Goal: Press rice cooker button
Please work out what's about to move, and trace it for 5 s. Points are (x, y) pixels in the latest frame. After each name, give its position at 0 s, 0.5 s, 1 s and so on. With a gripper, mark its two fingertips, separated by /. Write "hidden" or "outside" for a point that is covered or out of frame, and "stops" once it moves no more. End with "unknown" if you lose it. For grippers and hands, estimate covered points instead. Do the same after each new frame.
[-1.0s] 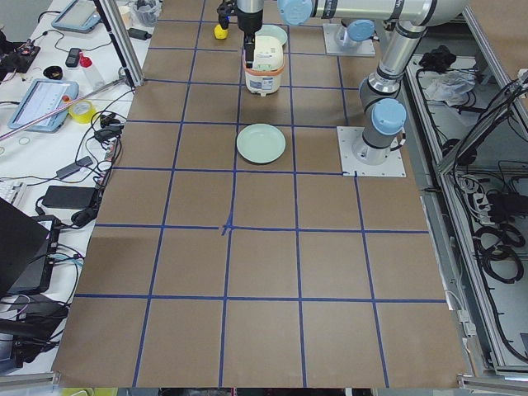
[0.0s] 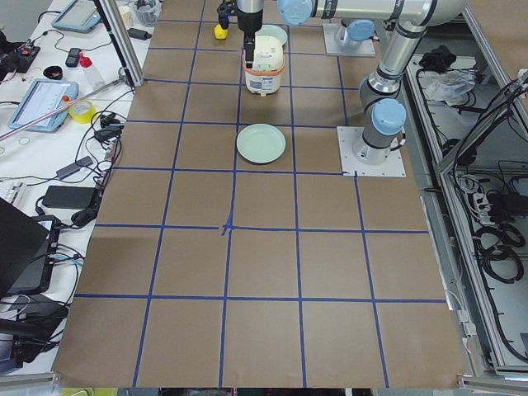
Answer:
right gripper: (250, 30)/(250, 27) (250, 30)/(250, 28) (251, 30)/(251, 28) (253, 30)/(253, 28) (255, 30)/(255, 28) (258, 30)/(258, 29) (262, 31)/(262, 29) (264, 32)/(264, 30) (264, 34)/(264, 32) (264, 36)/(264, 34) (264, 38)/(264, 37)

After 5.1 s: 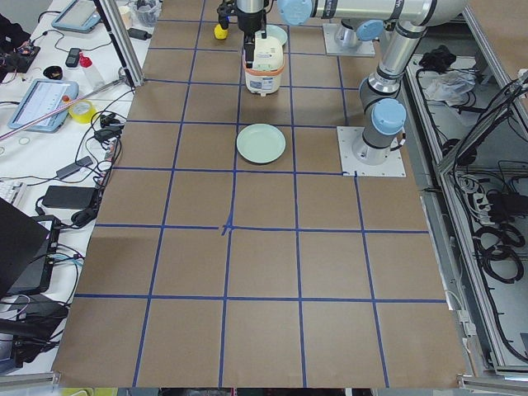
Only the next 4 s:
right gripper: (264, 39)/(264, 37) (264, 39)/(264, 37) (264, 39)/(264, 38) (264, 39)/(264, 38) (265, 40)/(265, 39) (264, 36)/(264, 35) (263, 32)/(263, 31) (259, 31)/(259, 29) (254, 30)/(254, 28)

